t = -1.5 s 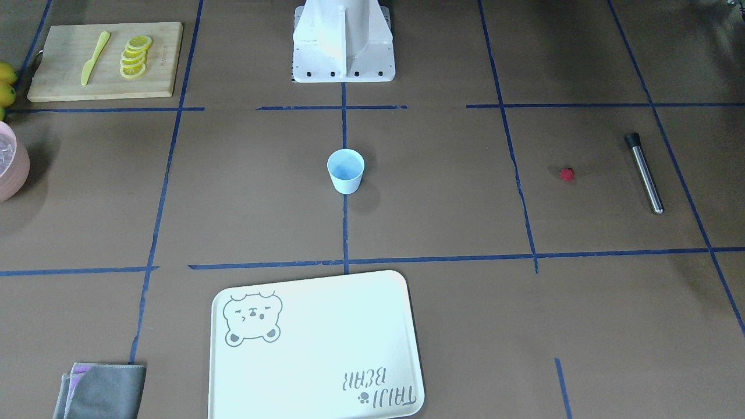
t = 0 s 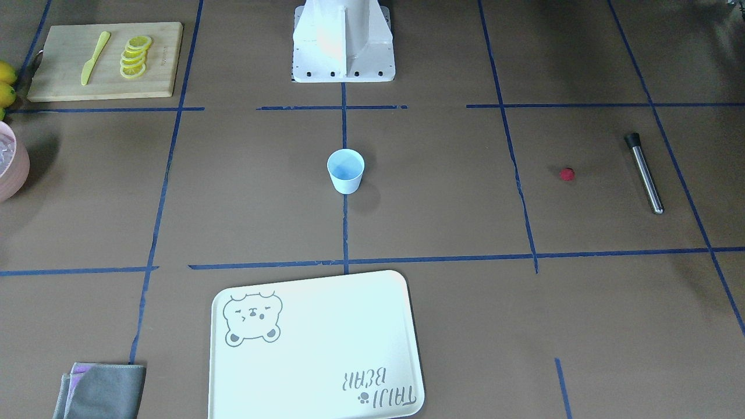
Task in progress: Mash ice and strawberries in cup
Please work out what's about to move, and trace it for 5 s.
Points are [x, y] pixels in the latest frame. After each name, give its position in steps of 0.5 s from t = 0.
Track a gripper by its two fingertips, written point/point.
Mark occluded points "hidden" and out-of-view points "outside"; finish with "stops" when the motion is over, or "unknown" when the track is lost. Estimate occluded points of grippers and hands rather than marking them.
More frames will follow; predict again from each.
clear ice cube: hidden [45, 161] [131, 161] [230, 161] [328, 161] [347, 174] [344, 180] stops
robot's right gripper: outside [33, 172]/[26, 166] [206, 163]/[195, 159] [322, 160]/[310, 157] [358, 163]/[345, 161] [360, 163]/[346, 160] [351, 169]/[329, 164] [223, 184]/[198, 179] [80, 157]/[49, 159] outside outside

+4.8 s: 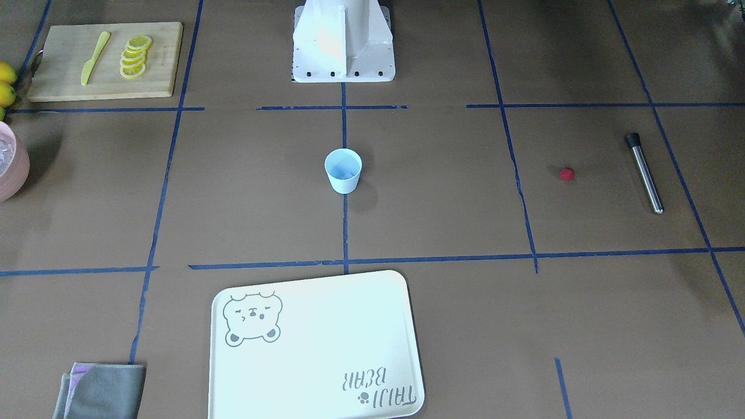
clear ice cube: hidden hidden hidden hidden hidden hidden hidden hidden [255, 140] [288, 145] [327, 151]
robot's right gripper: outside outside outside outside outside outside outside [65, 135]/[56, 136] [252, 137]/[243, 137] [348, 148]/[339, 148] [350, 151]/[341, 150]

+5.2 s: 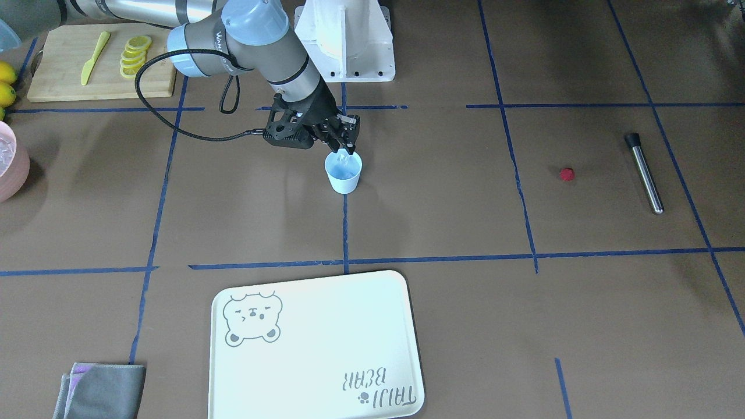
clear ice cube: [343, 154] [342, 162] [342, 171] stops
robot's right gripper: [351, 152]/[340, 151] [344, 156]/[318, 154] [193, 177]/[165, 171] [16, 156]/outside outside outside outside outside outside outside [28, 165]/[19, 165]

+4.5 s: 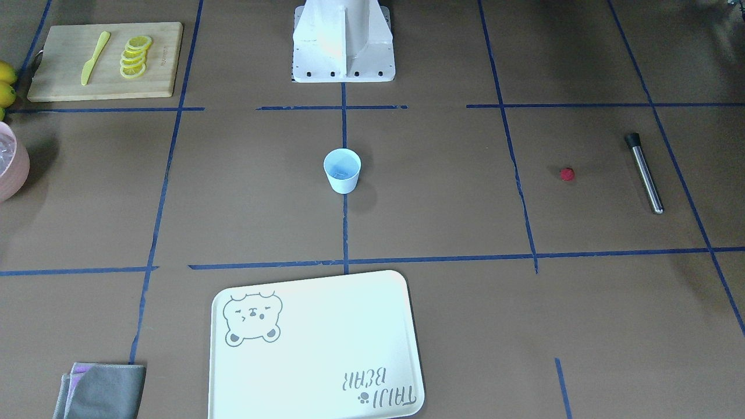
clear ice cube: hidden hidden [117, 160] [314, 160] [342, 162] [348, 165] stops
robot's left gripper: outside outside outside outside outside/[737, 115] outside/[726, 118] [711, 148]/[672, 143] [645, 170]/[608, 172] [596, 172]/[560, 175] [582, 172]/[548, 174] [579, 173]/[550, 175]
robot's right gripper: outside [28, 165]/[19, 165] [202, 164]/[194, 163] [326, 163]/[317, 162] [348, 165]/[339, 163] [354, 164]/[327, 158] [288, 159]/[253, 149] [117, 170]/[80, 163] [37, 176]/outside [33, 178]/outside [32, 178]/outside

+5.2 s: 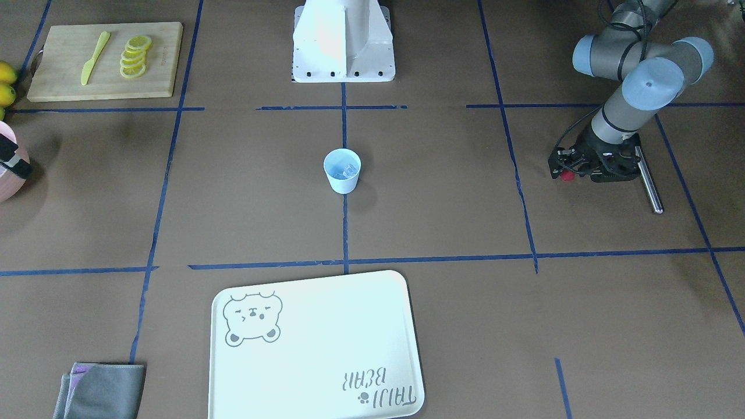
red strawberry: [567, 175] [567, 175] [514, 165] [424, 150] [375, 153] [352, 166] [338, 175] stops
robot's left gripper: [578, 174]/[552, 176] [570, 177]/[558, 178] [525, 178]/[513, 177] [409, 149]/[397, 148] [355, 162]/[342, 160] [357, 164]/[335, 162] [383, 164]/[352, 162] [502, 162]/[468, 159] [640, 166]/[603, 164] [669, 195]/[636, 194] [669, 198]/[639, 199]
robot's right gripper: [31, 177]/outside [31, 177]/outside [20, 173]/outside outside stops

